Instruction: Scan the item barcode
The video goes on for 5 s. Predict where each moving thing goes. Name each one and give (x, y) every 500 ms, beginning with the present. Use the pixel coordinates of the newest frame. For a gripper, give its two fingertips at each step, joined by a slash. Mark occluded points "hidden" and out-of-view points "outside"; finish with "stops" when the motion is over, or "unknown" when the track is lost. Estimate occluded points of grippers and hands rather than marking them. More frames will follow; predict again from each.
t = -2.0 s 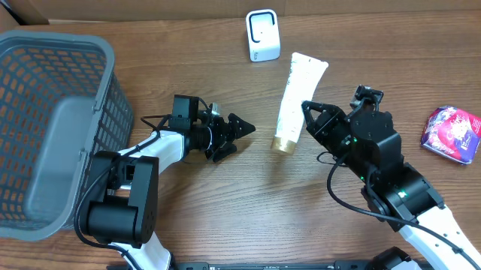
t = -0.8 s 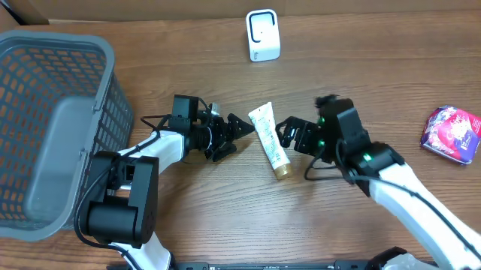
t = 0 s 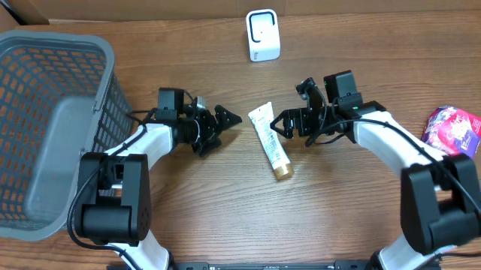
white tube with gold cap: (271, 140) (271, 140) (270, 141) (272, 130) (283, 107) (295, 74) (294, 42) (287, 23) (271, 10) (260, 7) (248, 7)
robot's left gripper: (220, 141)/(238, 121) (212, 129)/(234, 111) (210, 133)/(232, 115) (209, 135)/(231, 117) (206, 140)/(230, 122) (204, 140)/(228, 122) (201, 138)/(226, 121) stops
robot's right gripper: (274, 129)/(297, 124) (260, 142)/(283, 134) (264, 142)/(276, 138) (266, 140)/(270, 139) (285, 101)/(288, 103) (294, 68)/(296, 71) (301, 38)/(303, 41) (294, 6)/(297, 7) (269, 6)/(272, 4) (253, 8)/(255, 6) (246, 8)/(247, 6)

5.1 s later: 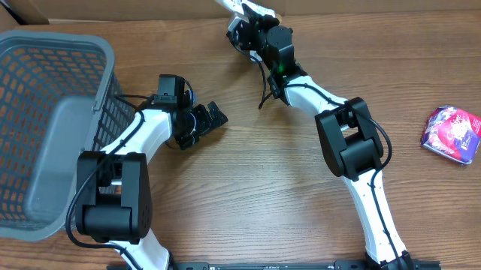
white tube with gold cap: (246, 8) hidden hidden hidden (442, 101) (476, 177) (476, 198) (476, 198) hidden hidden (476, 198)
robot's left gripper: (200, 138)/(224, 120) (200, 138)/(225, 120) (200, 138)/(224, 120) (199, 138)/(224, 120) (199, 138)/(224, 120) (192, 110)/(219, 97) outside outside/(43, 41) outside/(32, 91) outside/(47, 108) outside/(54, 182)
robot's right gripper: (246, 10)/(247, 8) (253, 14)/(254, 11) outside (318, 18)/(320, 16) (479, 98)/outside outside outside outside outside (479, 112)/outside (457, 158)/outside

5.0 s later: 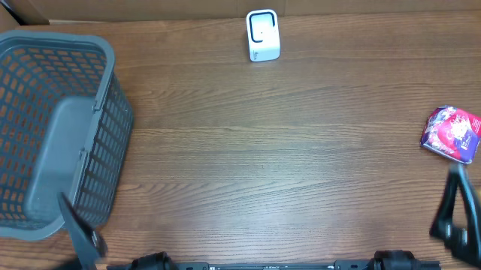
robot's left gripper: outside/(54, 182) outside/(89, 238) outside/(91, 240) outside/(90, 241) outside/(91, 240) (18, 253)/(108, 234) (82, 184)/(146, 183) (131, 148)/(177, 153) (136, 156)/(178, 160) stops
robot's right gripper: (457, 158)/outside (444, 265)/outside (413, 198)/(479, 170) (377, 147)/(421, 140) (361, 153)/(398, 152) stops

